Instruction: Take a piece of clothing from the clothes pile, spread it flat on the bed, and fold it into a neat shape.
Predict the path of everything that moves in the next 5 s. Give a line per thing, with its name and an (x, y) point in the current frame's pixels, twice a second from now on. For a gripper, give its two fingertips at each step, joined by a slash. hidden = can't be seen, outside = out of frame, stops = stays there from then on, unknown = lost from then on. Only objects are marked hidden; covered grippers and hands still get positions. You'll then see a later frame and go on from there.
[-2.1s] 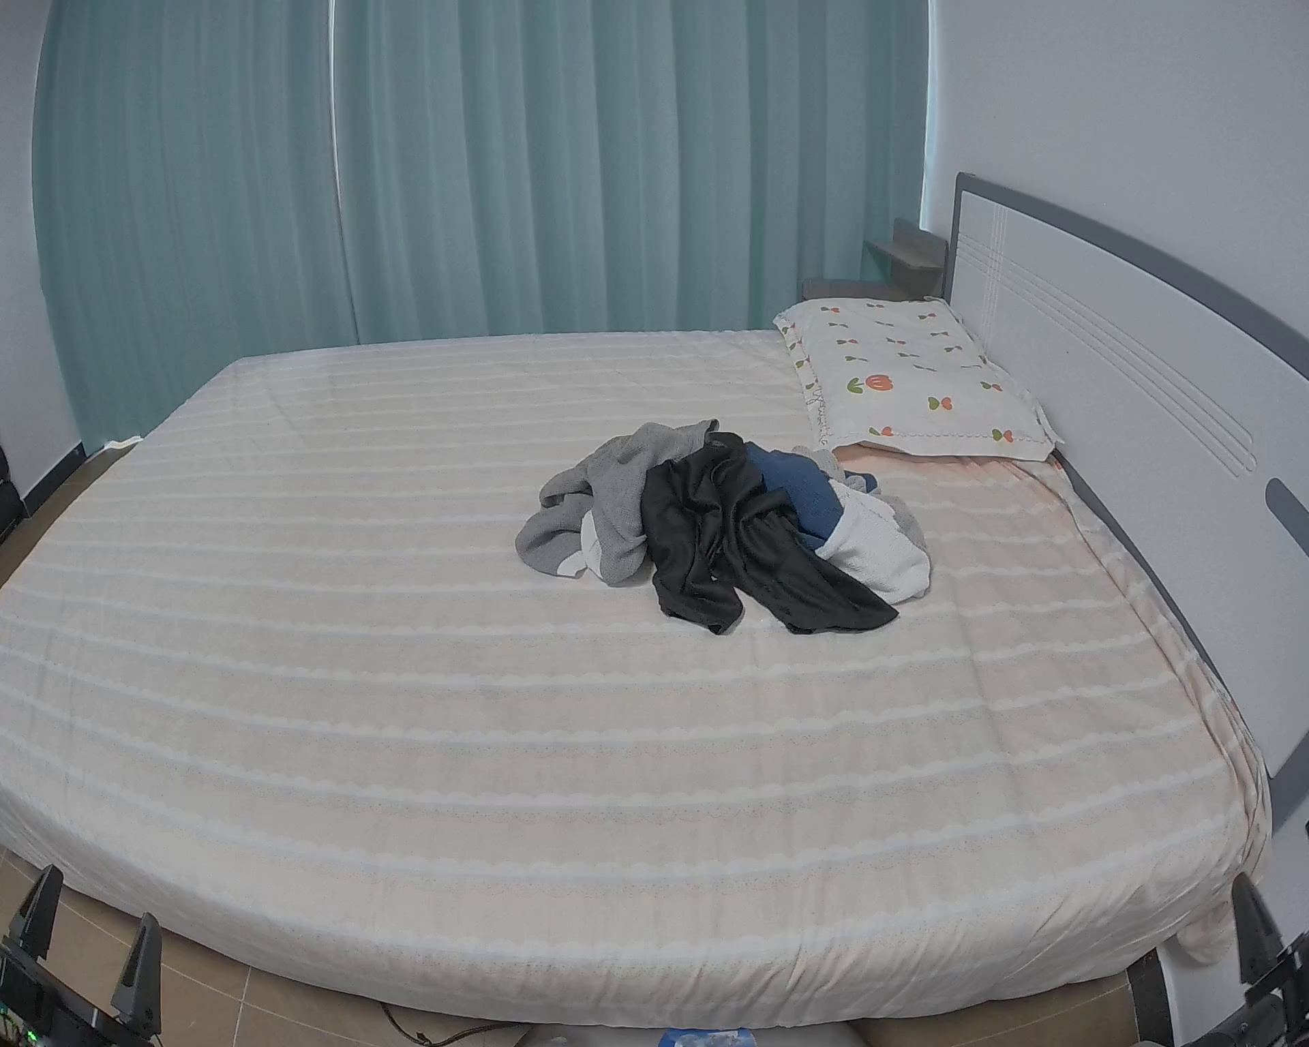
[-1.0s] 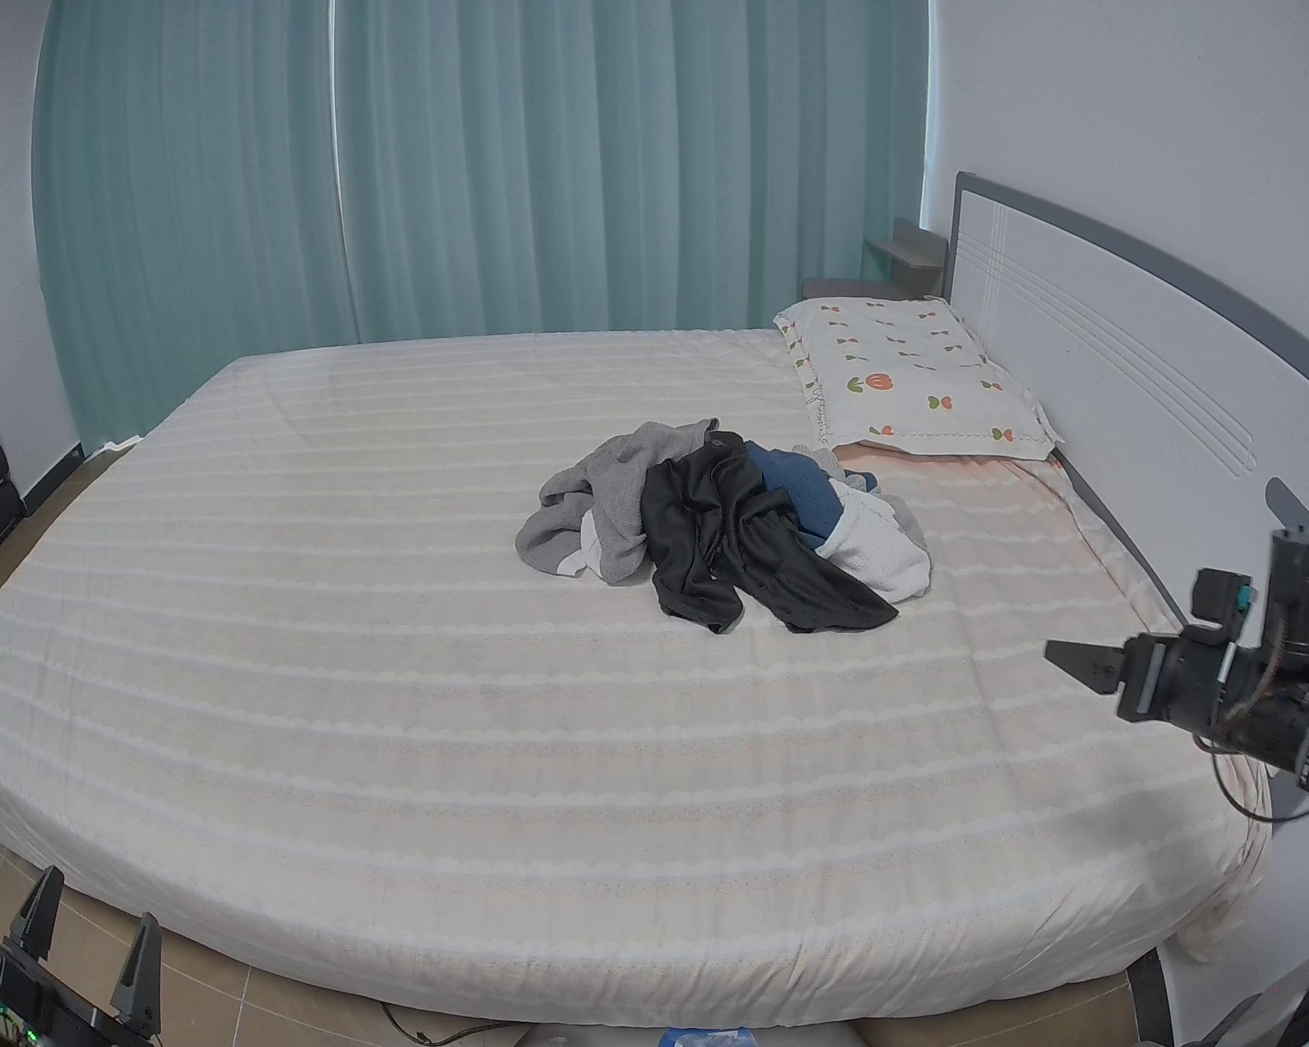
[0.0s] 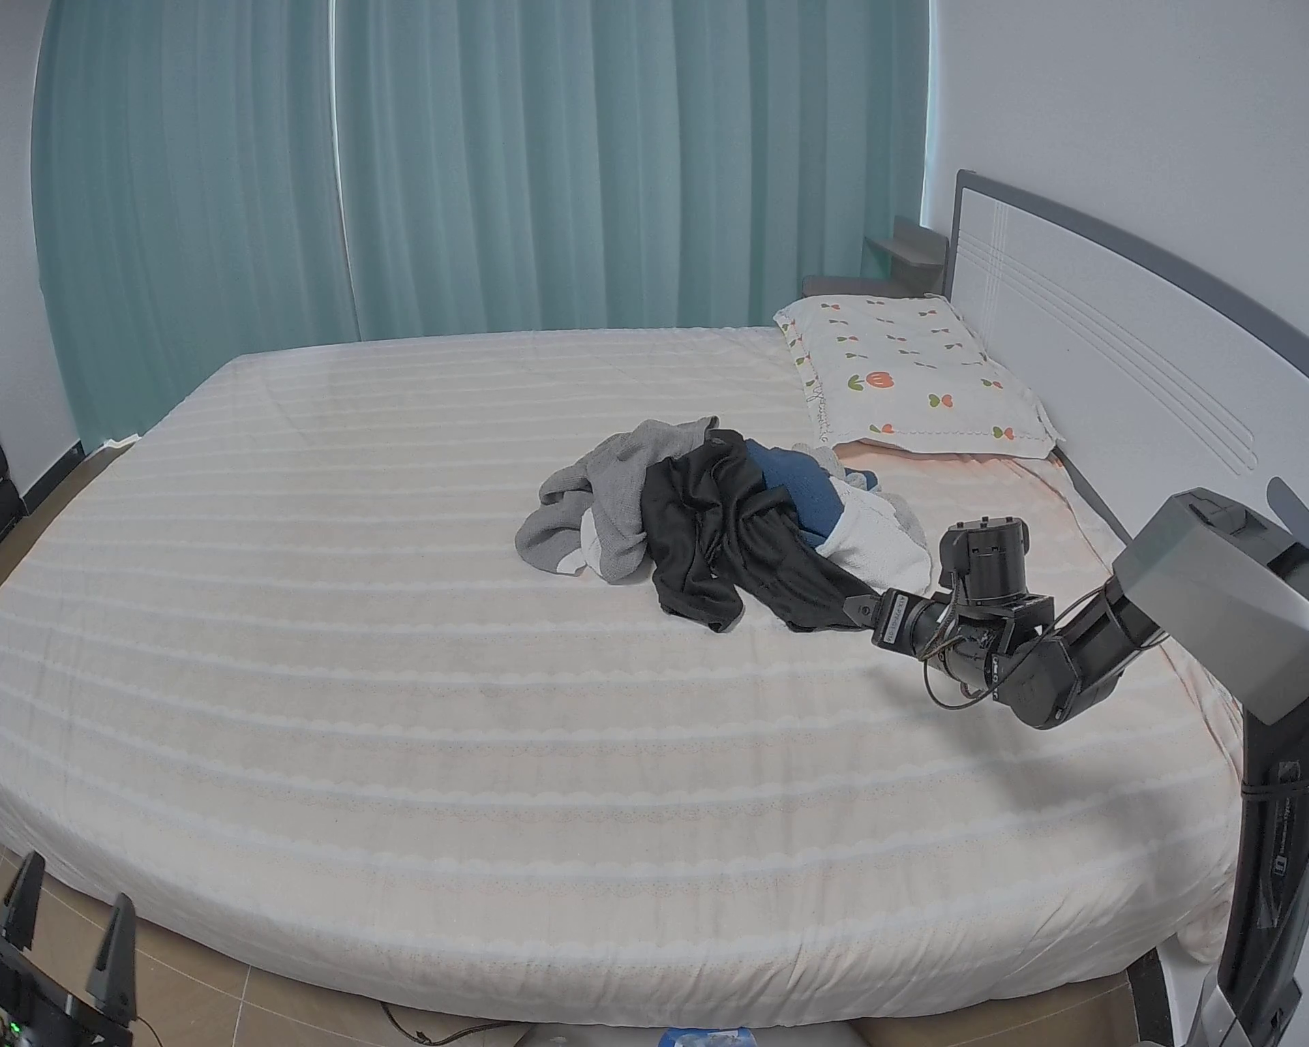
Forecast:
black T-shirt: (744, 538) (744, 538) (744, 538) (744, 538) (744, 540) (744, 542) (747, 553) (756, 573) (785, 582) (824, 569) (839, 538)
robot's left gripper: (32, 846)/(112, 887) (14, 787)/(88, 817) (62, 804)/(137, 821) (64, 807)/(139, 823) (58, 807)/(132, 826) (55, 802)/(128, 822) (52, 795)/(123, 817) (69, 775)/(143, 801) (191, 752)/(283, 789) (369, 763)/(485, 789) (531, 745)/(651, 754)
robot's right gripper: (852, 598)/(929, 622) (829, 582)/(902, 609) (814, 596)/(881, 629) (808, 597)/(870, 635) (849, 599)/(853, 601) (848, 612)/(852, 614) (858, 651)/(861, 654) (901, 664)/(904, 667) (933, 514)/(935, 518) (942, 376)/(943, 381) (942, 246)/(942, 253)

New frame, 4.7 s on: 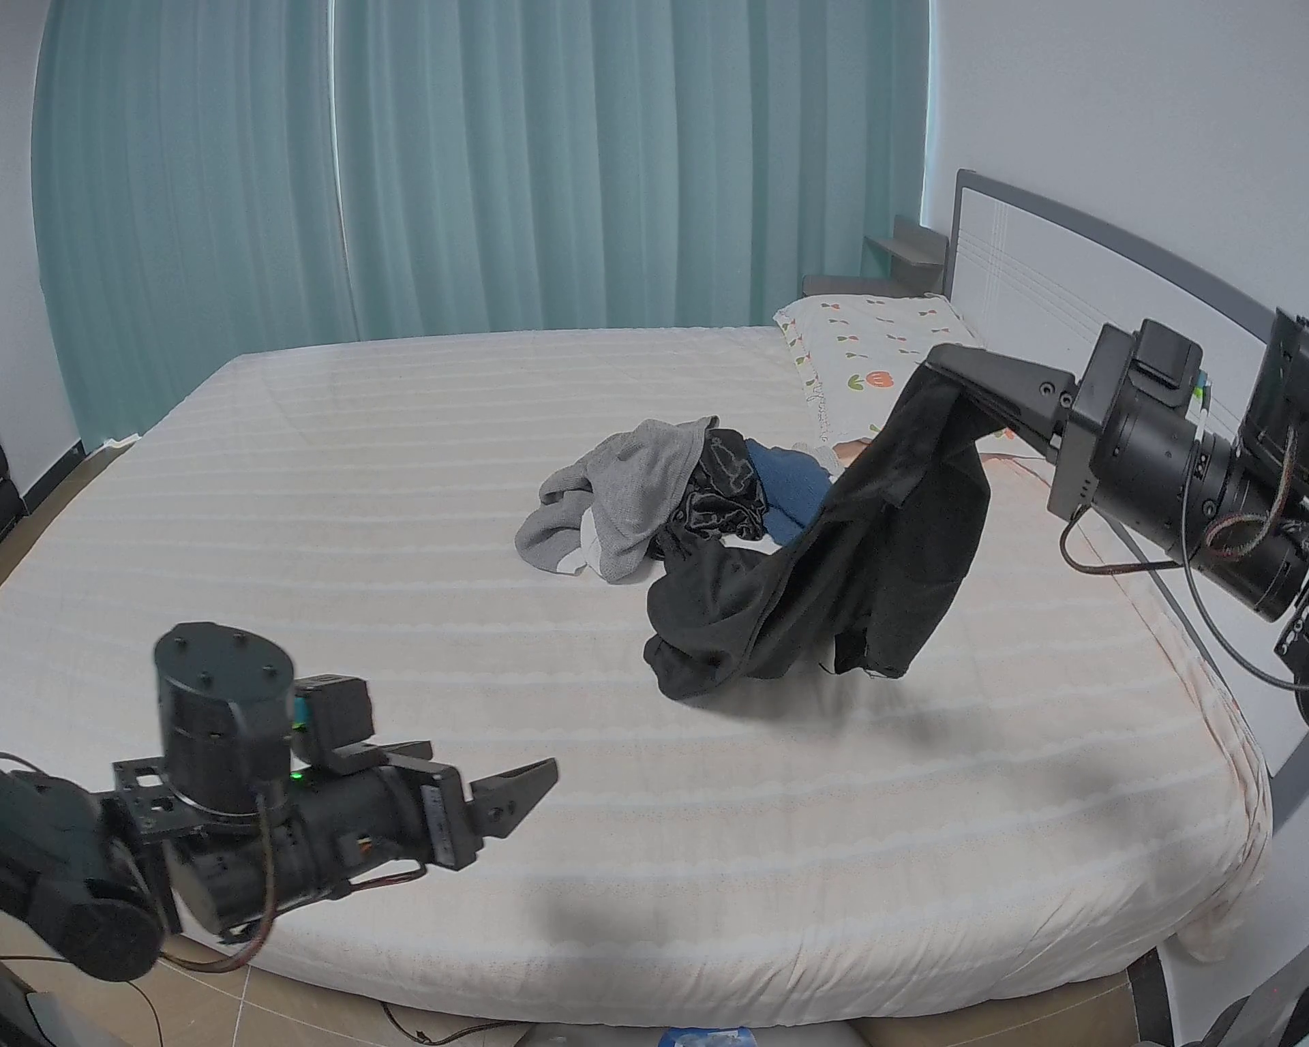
black T-shirt: (839, 560) (839, 523) (834, 517) (834, 512) (834, 528) (820, 578) (769, 581) (721, 583) (722, 654) stops
robot's left gripper: (445, 747)/(567, 763) (561, 750)/(677, 757) (613, 770)/(718, 772) (636, 752)/(732, 750) (665, 749)/(678, 748) (615, 676)/(621, 675) (487, 432)/(493, 427) (446, 440)/(452, 435) (505, 585)/(511, 581) (516, 613)/(522, 609) (512, 606)/(518, 602)
robot's right gripper: (944, 321)/(945, 327) (940, 217)/(941, 224) (921, 197)/(922, 205) (924, 188)/(925, 196) (932, 204)/(933, 212) (926, 294)/(928, 300) (971, 210)/(973, 216) (953, 310)/(955, 315) (873, 440)/(876, 444) (866, 452)/(869, 456) (867, 456)/(869, 460)

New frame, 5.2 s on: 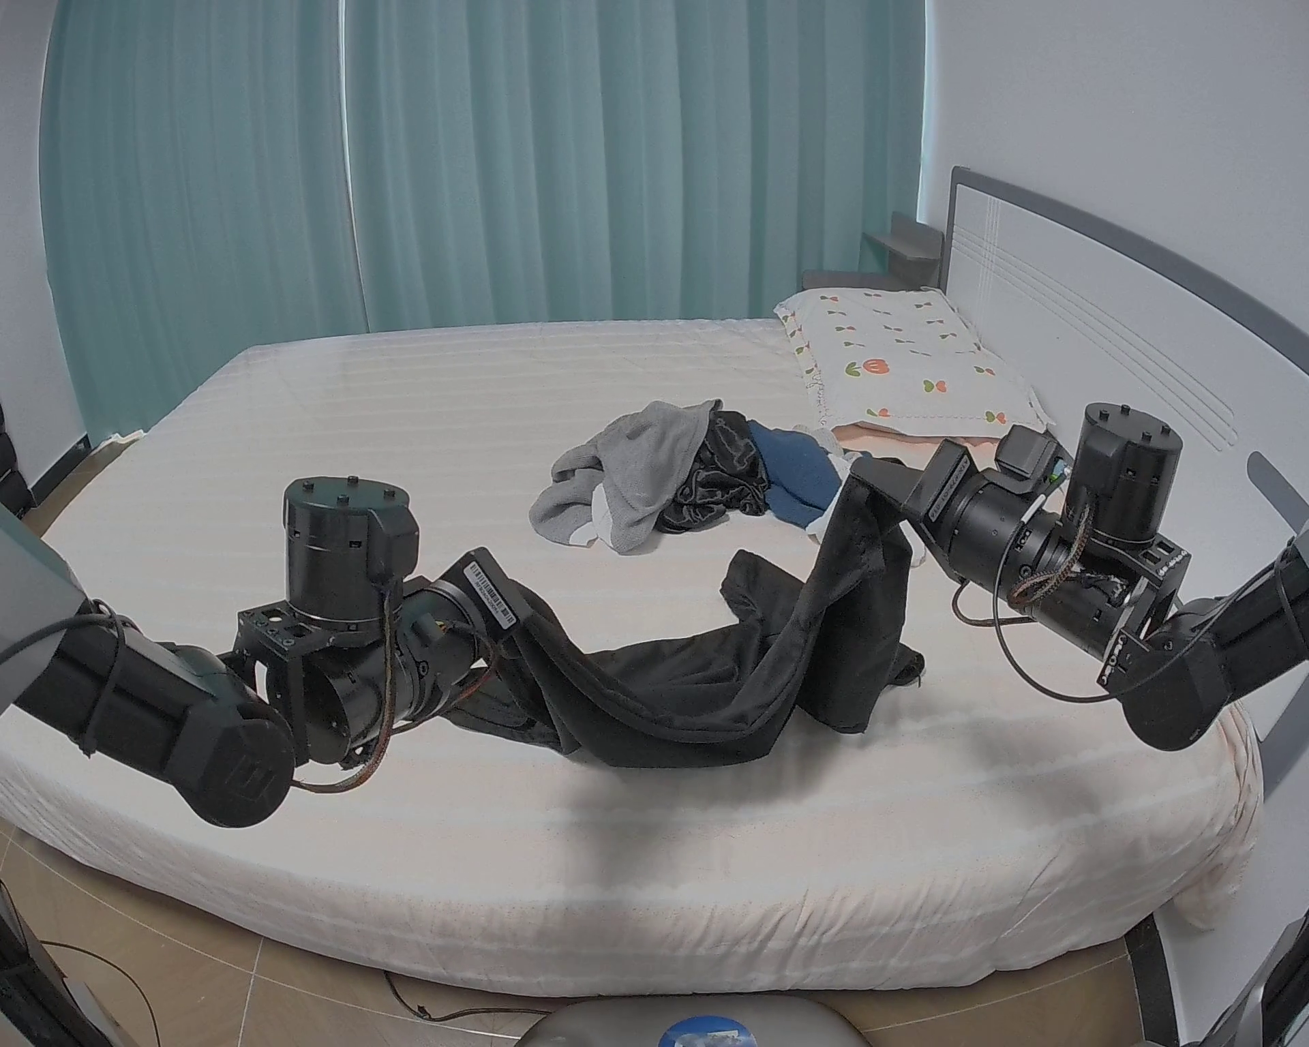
black T-shirt: (722, 654) (755, 646) (767, 636) (773, 634) (773, 640) (777, 654) (763, 650) (736, 624) (720, 586) (703, 547) (686, 581)
robot's left gripper: (507, 597)/(513, 592) (478, 567)/(483, 562) (458, 550)/(463, 545) (442, 538)/(446, 532) (435, 537)/(440, 531) (439, 555)/(444, 549) (424, 566)/(429, 561) (372, 528)/(377, 522) (307, 378)/(312, 371) (338, 356)/(343, 349) (392, 397)/(396, 392)
robot's right gripper: (867, 453)/(870, 457) (871, 434)/(874, 438) (864, 423)/(867, 427) (868, 403)/(871, 407) (875, 400)/(878, 405) (888, 425)/(891, 430) (921, 445)/(924, 449) (1019, 366)/(1020, 372) (1140, 100)/(1141, 108) (1002, 110)/(1005, 116) (927, 201)/(929, 206)

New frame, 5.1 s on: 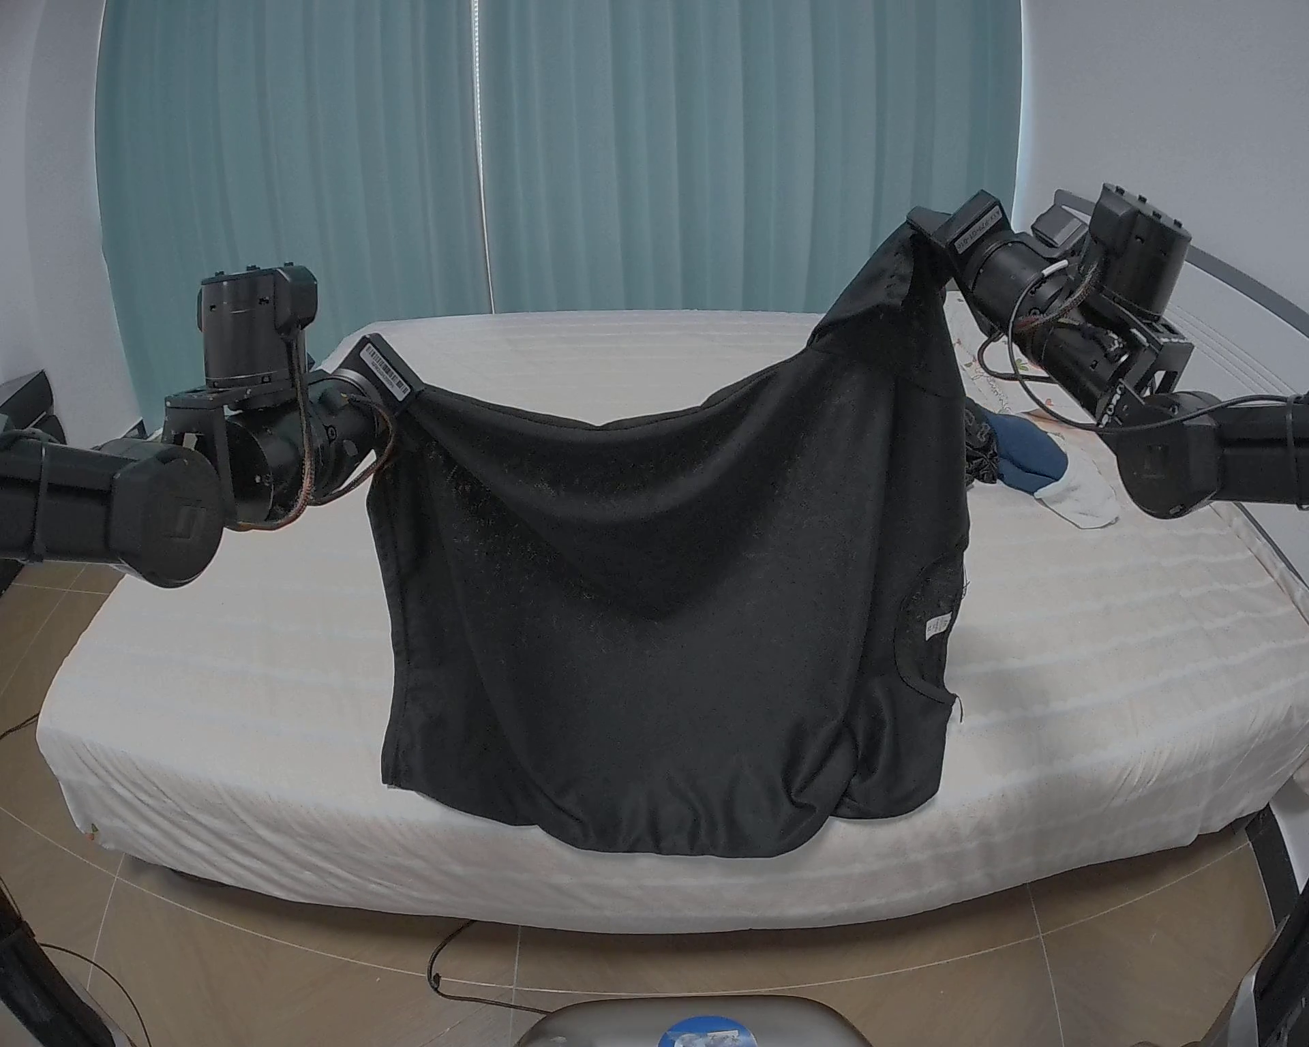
black T-shirt: (683, 591) (679, 658) (671, 718) (669, 750) (669, 780) (668, 798) (667, 810) (666, 811) (665, 812) (665, 806) (663, 780)
robot's left gripper: (398, 405)/(403, 400) (421, 462)/(425, 458) (437, 524)/(441, 520) (449, 567)/(453, 563) (461, 580)/(464, 576) (465, 612)/(471, 604) (425, 657)/(478, 595) (404, 699)/(466, 640) (389, 724)/(458, 668) (371, 770)/(438, 709) (363, 817)/(427, 754)
robot's right gripper: (918, 216)/(920, 221) (885, 279)/(888, 283) (858, 372)/(861, 375) (849, 440)/(852, 443) (842, 486)/(845, 489) (811, 519)/(868, 562) (848, 553)/(904, 596) (878, 604)/(930, 650) (880, 632)/(932, 678) (903, 690)/(955, 735) (919, 726)/(971, 770)

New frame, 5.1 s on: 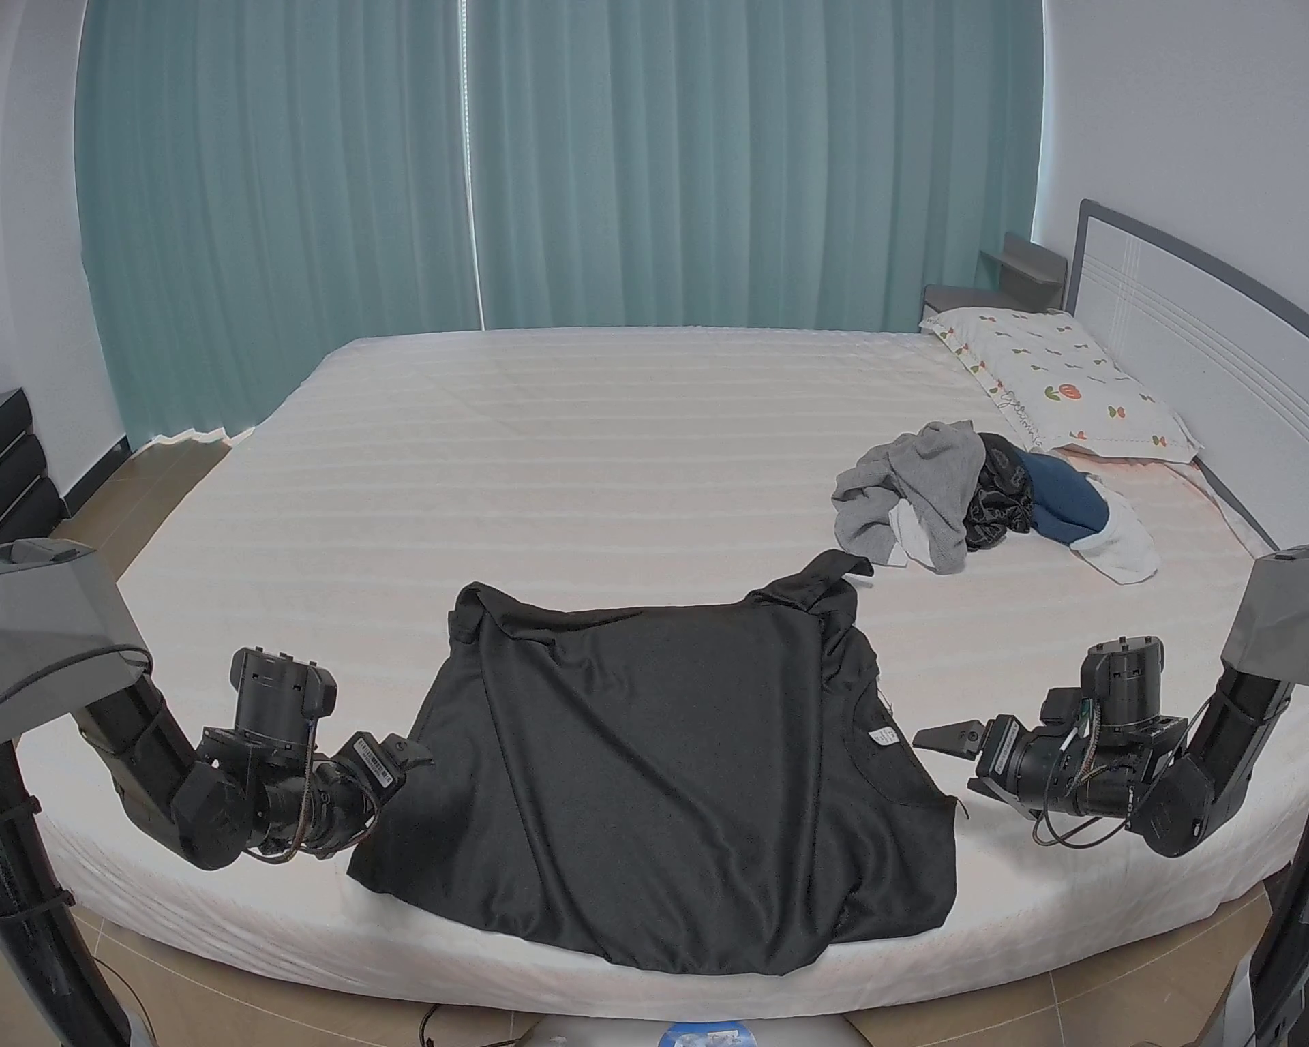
black T-shirt: (663, 775) (663, 740) (663, 736) (663, 736) (663, 736) (659, 730) (654, 699) (654, 689) stops
robot's left gripper: (362, 828)/(426, 766) (364, 840)/(424, 775) (373, 832)/(431, 770) (395, 815)/(399, 811) (378, 799)/(382, 795) (361, 771)/(365, 766) (341, 734)/(344, 729) (344, 732)/(346, 727) (347, 740)/(350, 735) stops
robot's right gripper: (920, 733)/(972, 777) (920, 749)/(973, 792) (916, 752)/(970, 794) (913, 757)/(967, 797) (891, 769)/(946, 805) (908, 739)/(911, 741) (902, 634)/(905, 637) (888, 586)/(891, 588) (850, 590)/(902, 632) (879, 652)/(932, 697) (824, 715)/(882, 760)

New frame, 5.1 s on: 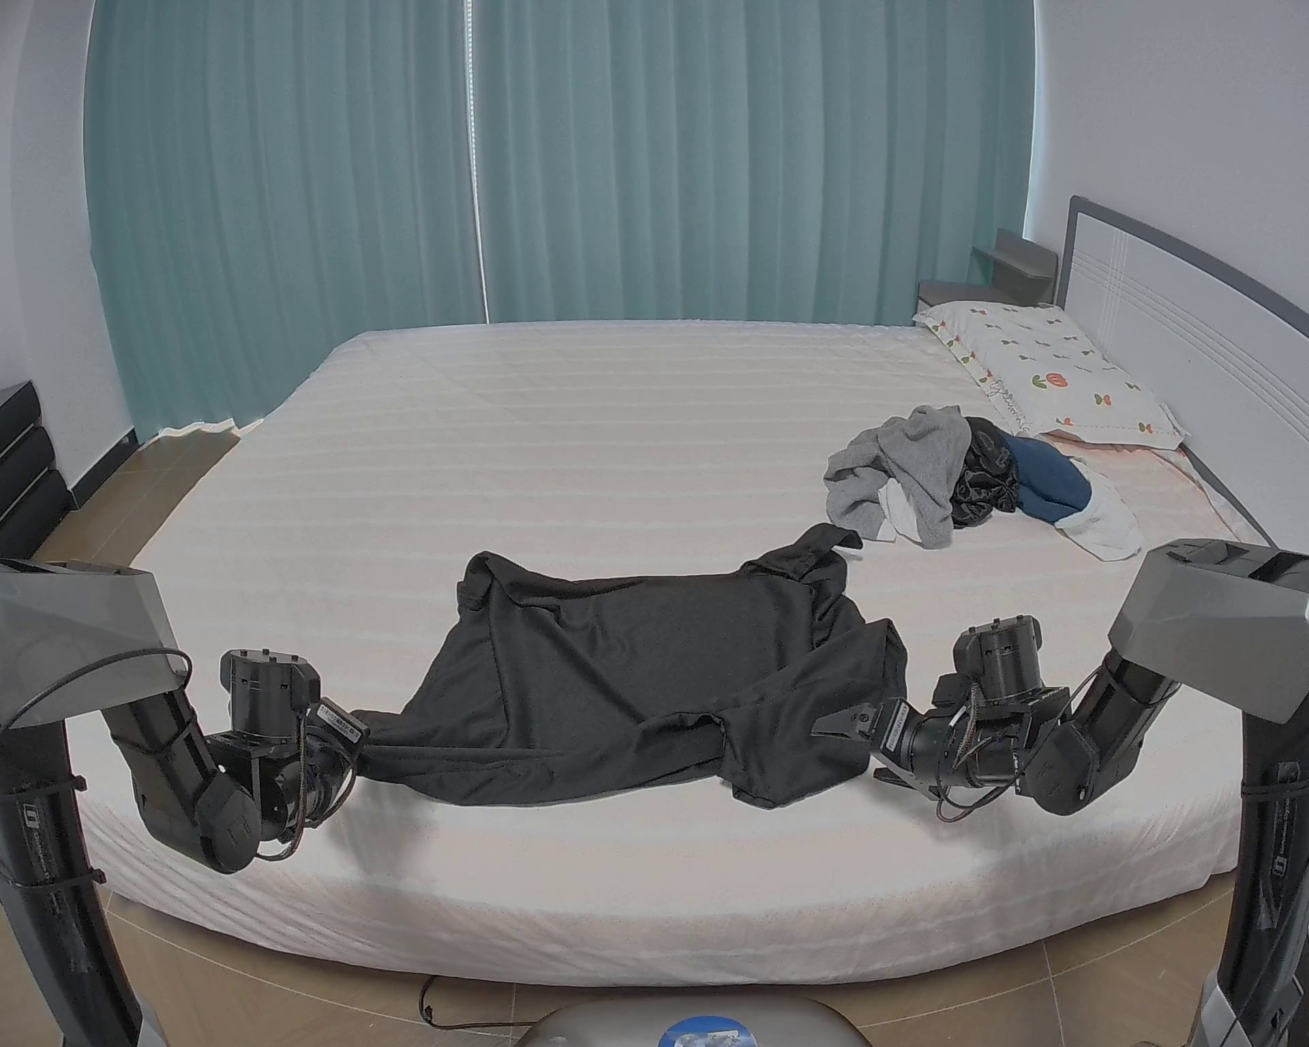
black T-shirt: (654, 681) (657, 686) (660, 691) (663, 715) (667, 753) (666, 755) (665, 757) (668, 767) (677, 789) (686, 811) (691, 824)
robot's left gripper: (349, 748)/(352, 743) (349, 748)/(352, 743) (347, 774)/(350, 770) (339, 839)/(344, 836) (350, 886)/(356, 884) (323, 899)/(399, 867) (316, 863)/(393, 819) (319, 848)/(389, 795) (320, 845)/(389, 791) (326, 830)/(392, 772) (338, 783)/(401, 718)
robot's right gripper: (821, 717)/(879, 762) (829, 740)/(844, 750) (891, 758)/(894, 760) (964, 814)/(967, 816) (982, 881)/(986, 882) (934, 859)/(1000, 878) (927, 796)/(989, 830) (927, 777)/(985, 817) stops

